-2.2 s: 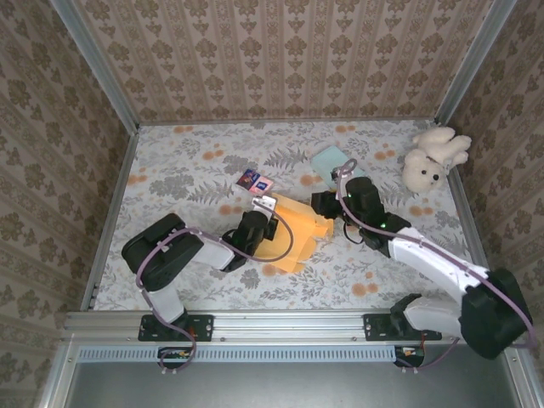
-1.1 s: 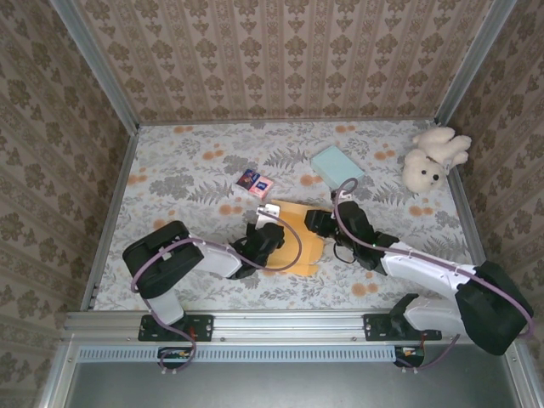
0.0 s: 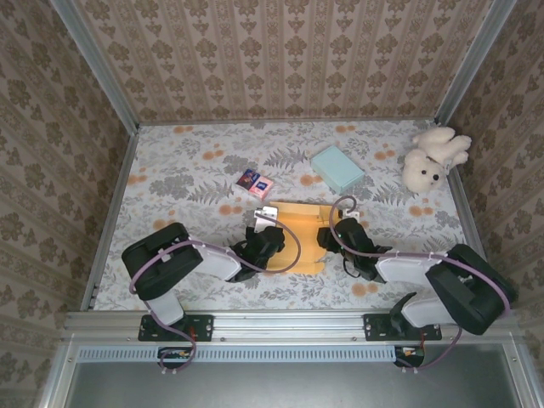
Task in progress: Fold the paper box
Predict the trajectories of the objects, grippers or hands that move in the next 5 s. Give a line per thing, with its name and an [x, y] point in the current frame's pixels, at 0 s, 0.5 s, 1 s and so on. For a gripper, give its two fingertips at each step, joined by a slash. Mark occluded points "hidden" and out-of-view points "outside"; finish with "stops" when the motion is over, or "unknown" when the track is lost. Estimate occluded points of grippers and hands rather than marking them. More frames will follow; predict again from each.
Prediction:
robot's right gripper: [322, 231]/[337, 232] [313, 225]/[327, 225] [321, 224]/[336, 223] [340, 218]/[354, 220] [327, 228]/[338, 229] [324, 221]/[333, 221] [323, 217]/[332, 218] [307, 218]/[315, 218] [299, 221]/[307, 221] [314, 230]/[324, 229] [338, 230]/[354, 230]

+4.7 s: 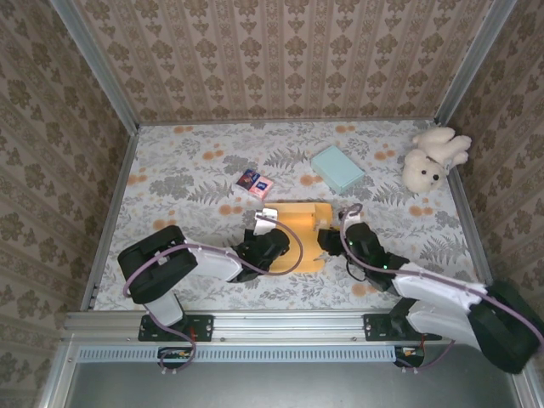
robot's right gripper: [320, 230]/[330, 229] [339, 233]/[355, 233] [325, 233]/[340, 231] [335, 225]/[351, 225] [339, 231]/[356, 231] [327, 229]/[343, 227] [320, 229]/[332, 225] [316, 229]/[324, 225] [308, 228]/[317, 224] [315, 219]/[322, 217] [323, 213]/[328, 213]

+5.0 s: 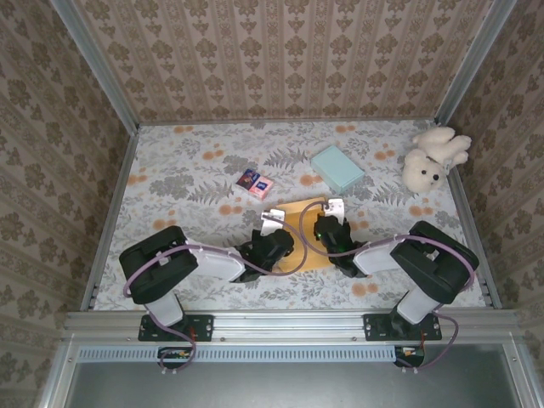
robot's left gripper: [274, 225]/[274, 225] [281, 227]/[281, 227] [275, 227]/[275, 227] [274, 227]/[274, 227] [278, 227]/[278, 227] [270, 222]/[270, 222] [273, 222]/[274, 222] [277, 220]/[277, 220] [275, 222]/[286, 226] [268, 231]/[277, 237] [269, 225]/[274, 230]
robot's right gripper: [325, 213]/[331, 213] [333, 211]/[340, 212] [321, 214]/[331, 213] [322, 215]/[330, 215] [330, 218]/[338, 218] [320, 220]/[337, 218] [322, 211]/[342, 209] [320, 211]/[336, 210] [325, 212]/[340, 212] stops

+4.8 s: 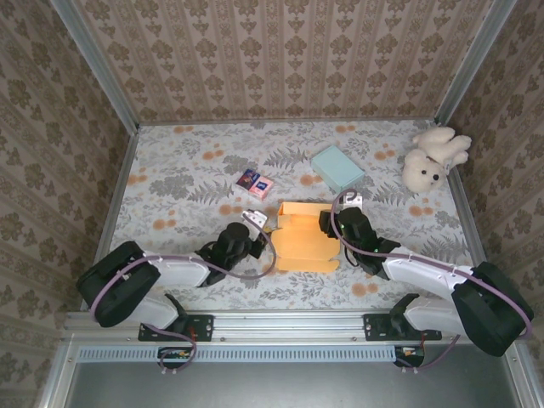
orange paper box: [306, 237] [306, 237] [306, 236] [307, 233] [306, 232] [305, 231] [305, 229] [304, 229] [303, 229] [303, 227] [306, 219]
robot's left gripper: [259, 224]/[267, 229] [271, 223]/[275, 226] [278, 219]/[281, 222] [284, 218]/[286, 220] [296, 216]/[297, 217] [298, 215]/[298, 215] [298, 212]/[298, 212] [280, 209]/[285, 213] [277, 203]/[284, 208] [284, 203]/[288, 206] [290, 198]/[290, 198]

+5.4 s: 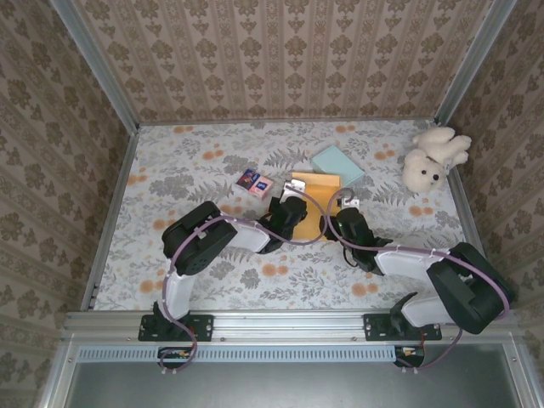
orange paper box: [311, 207] [307, 207] [287, 217] [274, 233] [282, 232] [290, 231] [291, 235] [284, 243] [278, 251] [276, 255] [279, 256]
robot's left gripper: [288, 191]/[288, 191] [284, 195]/[284, 195] [268, 182]/[268, 182] [266, 203]/[266, 204] [285, 224]/[285, 224] [300, 239]/[300, 239] [309, 240]/[309, 240] [308, 239]/[307, 242] [288, 211]/[291, 217] [229, 245]/[244, 251] [236, 264]/[247, 268]
robot's right gripper: [324, 217]/[337, 218] [325, 216]/[341, 216] [351, 210]/[367, 211] [370, 221]/[387, 221] [366, 226]/[382, 225] [365, 226]/[382, 226] [365, 226]/[382, 226] [364, 227]/[381, 226] [345, 232]/[361, 231] [323, 237]/[337, 236] [312, 237]/[323, 236]

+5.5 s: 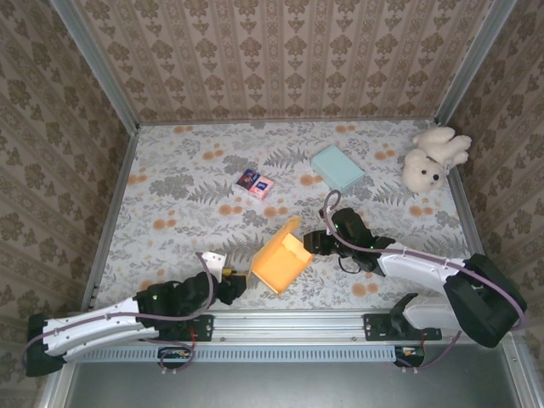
orange paper box: [280, 257] [280, 257] [280, 256] [278, 254] [271, 249] [267, 245] [263, 242] [261, 242] [264, 246] [266, 246] [269, 247]
robot's left gripper: [235, 272]/[245, 276] [233, 274]/[248, 282] [239, 268]/[254, 277] [241, 255]/[249, 259] [238, 249]/[242, 250] [237, 245]/[237, 245] [234, 244]/[235, 244] [233, 244]/[233, 244] [235, 245]/[235, 245] stops
robot's right gripper: [304, 239]/[315, 238] [300, 243]/[311, 241] [300, 242]/[311, 240] [297, 246]/[305, 245] [292, 251]/[298, 249] [289, 249]/[294, 245] [292, 245]/[296, 241] [291, 246]/[294, 241] [286, 256]/[297, 246] [304, 248]/[317, 242] [302, 244]/[310, 242]

